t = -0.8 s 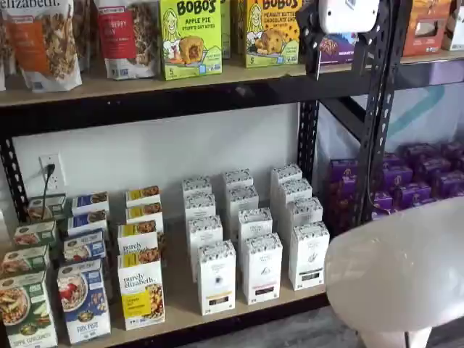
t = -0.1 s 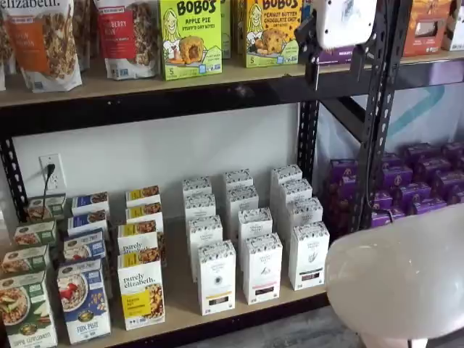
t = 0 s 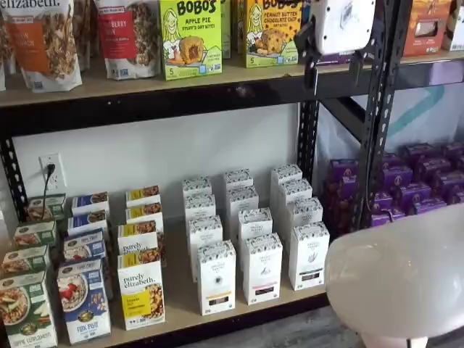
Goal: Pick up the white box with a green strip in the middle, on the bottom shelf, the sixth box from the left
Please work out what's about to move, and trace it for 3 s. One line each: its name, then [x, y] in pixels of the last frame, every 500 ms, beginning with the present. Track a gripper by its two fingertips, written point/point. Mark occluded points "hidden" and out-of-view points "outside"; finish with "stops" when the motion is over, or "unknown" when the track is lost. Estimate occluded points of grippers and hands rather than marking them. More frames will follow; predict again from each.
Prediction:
robot gripper: [315, 95]/[357, 86] [300, 130]/[341, 120] [296, 160]/[336, 152] [297, 189]/[332, 183] [298, 217]/[329, 214] [292, 230]/[323, 225] [282, 235]/[312, 228]

